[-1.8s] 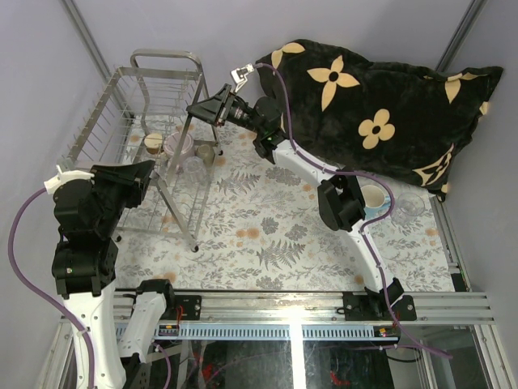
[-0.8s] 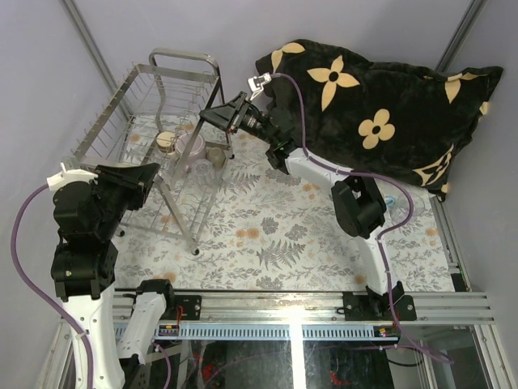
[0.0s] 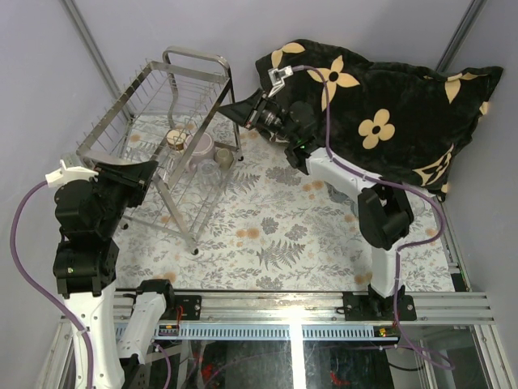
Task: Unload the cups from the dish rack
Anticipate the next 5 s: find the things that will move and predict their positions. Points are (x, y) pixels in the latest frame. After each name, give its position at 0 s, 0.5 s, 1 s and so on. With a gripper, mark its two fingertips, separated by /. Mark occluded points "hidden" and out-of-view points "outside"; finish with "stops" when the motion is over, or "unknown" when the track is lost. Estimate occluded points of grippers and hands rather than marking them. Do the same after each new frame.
metal dish rack: (163, 148) (162, 148) (162, 148) (162, 148) (162, 148) (162, 147) (168, 145) (178, 142) (190, 136) stops
clear glass tumbler: (209, 173) (208, 173) (207, 173) (207, 173) (207, 173) (207, 172) (211, 173) (218, 173) (226, 169) stops
small olive-grey cup: (224, 158) (224, 157) (223, 157) (223, 157) (223, 157) (223, 157) (229, 159) (239, 162) (250, 160) stops
pink mug: (199, 150) (199, 149) (198, 149) (198, 149) (198, 149) (198, 148) (206, 148) (218, 148) (230, 143) stops
cream and brown cup: (176, 139) (176, 139) (176, 139) (176, 139) (176, 139) (176, 138) (185, 135) (198, 133) (215, 127) stops
robot's left gripper: (153, 165)/(154, 161) (150, 163)/(151, 160) (149, 163)/(150, 160) (149, 163)/(150, 159) (148, 163)/(150, 159) (148, 161)/(149, 158) (146, 161)/(148, 158) (146, 156)/(148, 152) (145, 140)/(148, 137) (141, 138)/(147, 127) (125, 159)/(137, 139)
robot's right gripper: (219, 108)/(220, 108) (226, 98)/(229, 97) (236, 109)/(243, 108) (236, 119)/(246, 118) (233, 118)/(242, 116) (228, 118)/(231, 116) (235, 121)/(240, 118) (252, 126)/(257, 124) (264, 127)/(269, 125) (264, 128)/(270, 127) (262, 123)/(275, 121)

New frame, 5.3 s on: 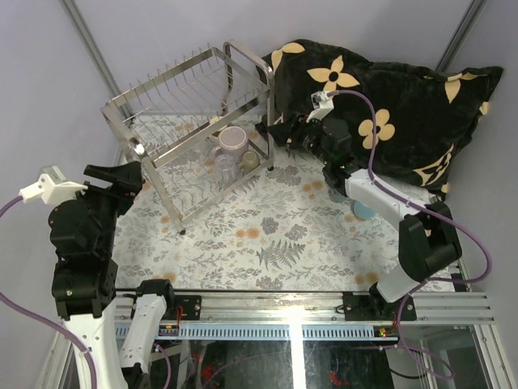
robot's left gripper: (124, 179)/(138, 162) (138, 182)/(155, 168) (131, 130)/(149, 116) (158, 81)/(178, 68) (243, 121)/(270, 121) (222, 170)/(253, 168) (217, 176)/(247, 171) (213, 176)/(240, 169) (212, 177)/(239, 169) (211, 171)/(237, 163) (209, 170)/(234, 163)
robot's right gripper: (269, 127)/(282, 126) (282, 137)/(295, 135) (284, 141)/(297, 139) (287, 142)/(300, 141) (297, 151)/(313, 150) (308, 162)/(324, 163) (309, 163)/(325, 163) (308, 164)/(325, 164) (309, 167)/(326, 167) (309, 171)/(326, 171) (309, 172)/(326, 172)

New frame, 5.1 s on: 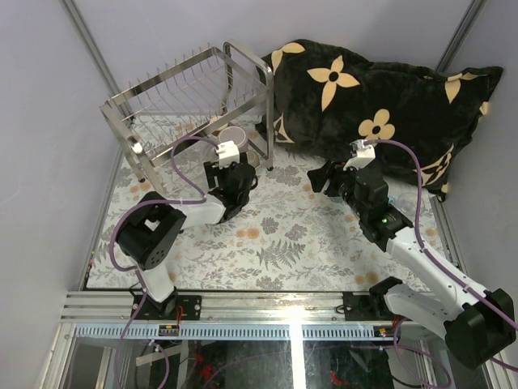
robot's left gripper: (210, 169)/(231, 163) (209, 169)/(230, 163) (208, 167)/(228, 161) (209, 166)/(228, 160) (203, 166)/(222, 158) (202, 174)/(222, 166) (212, 178)/(233, 169) (223, 186)/(243, 178) (230, 187)/(249, 180) (235, 187)/(253, 181) (232, 183)/(249, 176)
robot's right gripper: (309, 172)/(326, 172) (309, 172)/(327, 172) (310, 173)/(327, 173) (310, 173)/(327, 173) (310, 176)/(327, 176) (308, 182)/(324, 182) (300, 192)/(313, 189) (291, 200)/(298, 197) (274, 198)/(277, 197) (251, 191)/(251, 190) (247, 189)/(247, 189)

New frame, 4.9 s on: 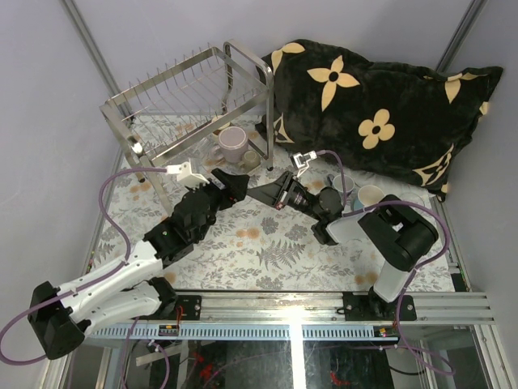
clear glass tumbler: hidden hidden hidden (299, 191) hidden (388, 227) stops
robot's left gripper: (231, 184)/(248, 177) (231, 186)/(249, 180) (213, 183)/(235, 177) (221, 200)/(242, 195) (225, 204)/(246, 200) (228, 206)/(247, 203) (227, 206)/(246, 202) (227, 207)/(247, 203) (227, 207)/(247, 203) (226, 209)/(248, 204) (225, 193)/(250, 187)
robot's right gripper: (247, 190)/(247, 190) (250, 195)/(250, 195) (272, 207)/(272, 207) (326, 204)/(326, 204) (370, 219)/(370, 219) (377, 225)/(377, 225) (378, 224)/(378, 224) (376, 224)/(376, 224) (373, 222)/(380, 224) (378, 189)/(392, 194) (355, 194)/(367, 198)

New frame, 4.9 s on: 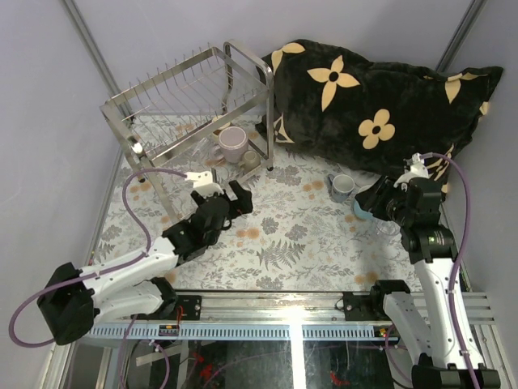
small olive-grey cup: (250, 160) hidden hidden hidden hidden (253, 158) (253, 156) (253, 155) (251, 152) (244, 152) (244, 164)
robot's left gripper: (224, 198)/(249, 192) (227, 181)/(254, 178) (227, 167)/(251, 162) (229, 168)/(251, 164) (233, 164)/(253, 160) (239, 163)/(250, 161) (242, 163)/(245, 163) (242, 163)/(242, 163) (242, 162)/(243, 161) (237, 160)/(238, 160) (235, 176)/(236, 175)
robot's right gripper: (357, 195)/(369, 199) (351, 189)/(362, 191) (350, 190)/(360, 191) (350, 190)/(361, 191) (350, 190)/(361, 192) (350, 190)/(361, 192) (350, 190)/(361, 192) (350, 190)/(361, 192) (350, 191)/(361, 192) (348, 191)/(359, 193) (333, 193)/(341, 195)

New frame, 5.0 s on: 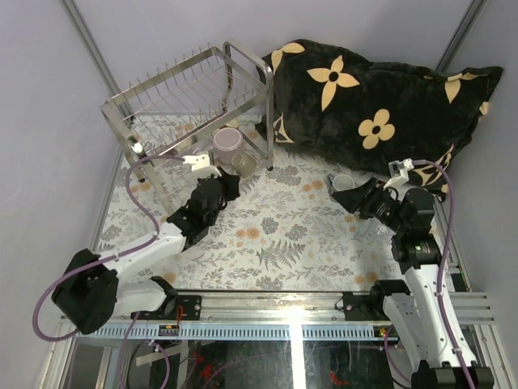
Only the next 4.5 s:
small olive-grey cup: (244, 165) (254, 178) (260, 184) (262, 184) (263, 183) (273, 186) (303, 191) (349, 219) (350, 226) (351, 231)
robot's left gripper: (236, 176)/(237, 176) (246, 192)/(247, 191) (253, 196)/(254, 196) (256, 197)/(256, 197) (255, 196)/(258, 195) (244, 195)/(255, 191) (236, 201)/(249, 198) (237, 208)/(250, 205) stops
robot's right gripper: (332, 193)/(340, 195) (298, 197)/(305, 196) (275, 196)/(280, 194) (262, 193)/(266, 192) (261, 187)/(261, 187) (268, 190)/(268, 190) (299, 193)/(299, 193) (331, 211)/(331, 211) (342, 226)/(342, 226) (342, 235)/(342, 235)

